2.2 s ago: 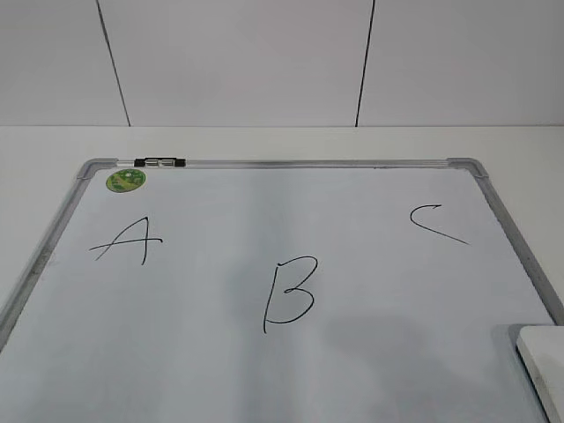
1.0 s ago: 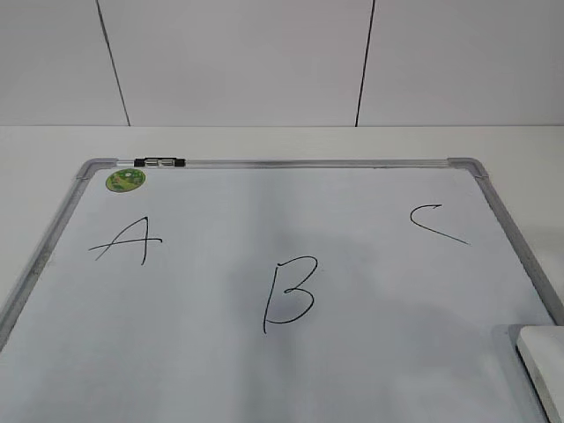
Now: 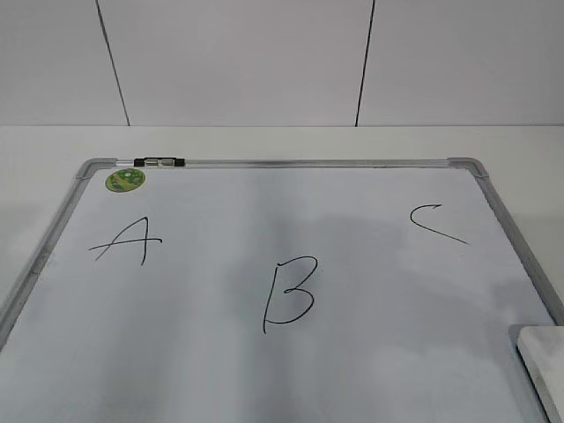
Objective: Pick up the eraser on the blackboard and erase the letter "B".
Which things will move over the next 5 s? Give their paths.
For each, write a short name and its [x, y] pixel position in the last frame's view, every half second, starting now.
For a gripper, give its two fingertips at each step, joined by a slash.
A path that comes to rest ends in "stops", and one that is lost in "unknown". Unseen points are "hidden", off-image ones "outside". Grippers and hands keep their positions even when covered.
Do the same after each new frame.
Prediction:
robot's left gripper: outside outside/[9, 210] [48, 196]/[70, 198] [76, 201]/[95, 203] [85, 215]/[104, 217] [94, 221]/[108, 222] [101, 222]/[102, 222] stops
robot's right gripper: outside outside outside outside outside outside outside outside outside outside [555, 383]/outside

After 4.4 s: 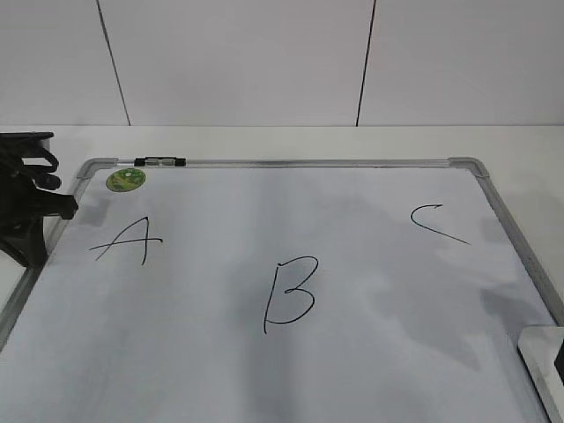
white board eraser: [562, 386] [562, 386] [562, 386] [562, 386] [562, 386] [549, 343] [507, 284] [391, 262] [348, 253] [293, 282] [249, 319]
robot's right gripper: outside [556, 380]/outside [549, 393]/outside [547, 405]/outside [542, 407]/outside [529, 359]/outside [473, 275]/[528, 274] [356, 259]/[402, 253] [322, 254]/[363, 245] [254, 294]/[296, 276] [202, 339]/[247, 312]

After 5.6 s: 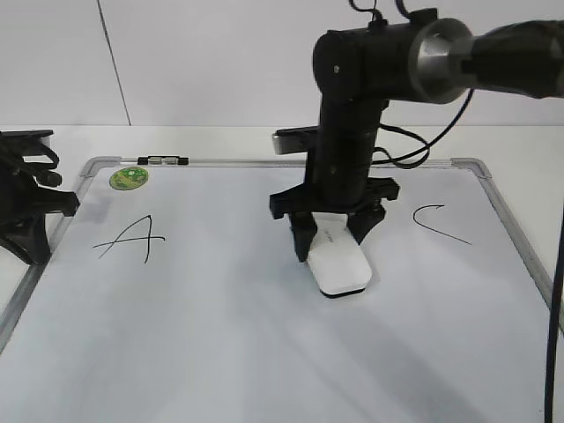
white board eraser: [333, 251] [323, 263] [246, 317] [248, 315] [307, 267] [386, 249] [493, 269] [525, 274] [523, 270] [520, 267] [519, 266]
robot's right gripper: [302, 257]/[342, 248] [311, 253]/[351, 244] [209, 328]/[253, 303] [214, 323]/[257, 298] [298, 256]/[338, 247] [320, 203]/[363, 196] [464, 252]/[516, 252] [495, 263]/[545, 263] [491, 263]/[539, 264] [487, 268]/[533, 268] [491, 266]/[537, 265]

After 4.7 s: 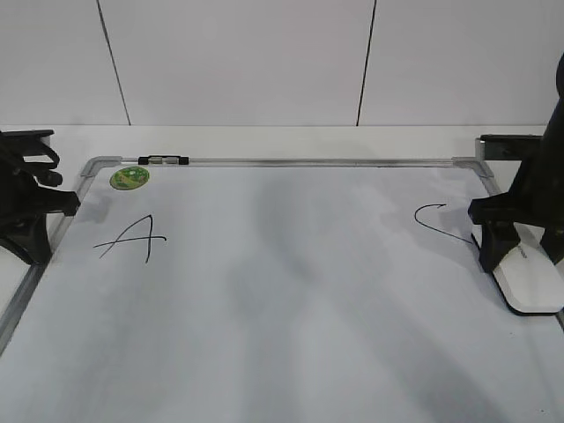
robot's left gripper: [107, 222]/[109, 222] [107, 222]/[109, 222] [107, 222]/[109, 222] [107, 222]/[109, 222] [106, 222]/[109, 222] [90, 220]/[111, 221] [59, 194]/[83, 197] outside/[27, 145] outside outside outside
robot's right gripper: [490, 267]/[536, 266] [491, 266]/[537, 265] [490, 267]/[537, 266] [491, 251]/[545, 251] [490, 195]/[544, 197] [506, 152]/[562, 156] outside outside outside stops

